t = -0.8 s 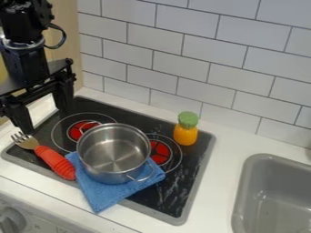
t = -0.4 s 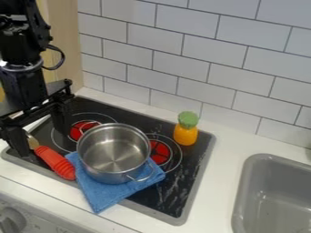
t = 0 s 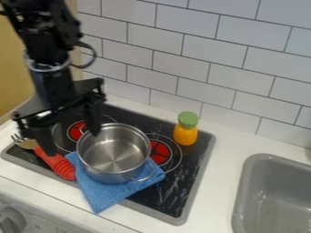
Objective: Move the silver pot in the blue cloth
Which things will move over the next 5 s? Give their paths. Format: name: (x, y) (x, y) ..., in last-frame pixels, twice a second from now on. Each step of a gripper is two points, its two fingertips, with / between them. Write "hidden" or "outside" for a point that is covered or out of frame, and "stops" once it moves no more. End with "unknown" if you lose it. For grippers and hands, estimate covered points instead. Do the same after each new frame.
silver pot: (114, 153) (114, 153) (114, 153) (115, 153) (115, 156) (116, 157) (114, 141) (103, 103) (93, 95) (89, 104) (87, 107)
fork with red handle: (46, 157) (46, 156) (46, 156) (46, 156) (41, 156) (39, 158) stops
black robot gripper: (52, 155)/(96, 135) (54, 164)/(97, 145) (57, 173)/(99, 156) (64, 183)/(100, 169) (72, 183)/(94, 172) (77, 180)/(91, 171) (77, 162)/(89, 153) (69, 124)/(80, 115) (64, 115)/(74, 107) (64, 122)/(72, 113) (59, 128)/(75, 116)

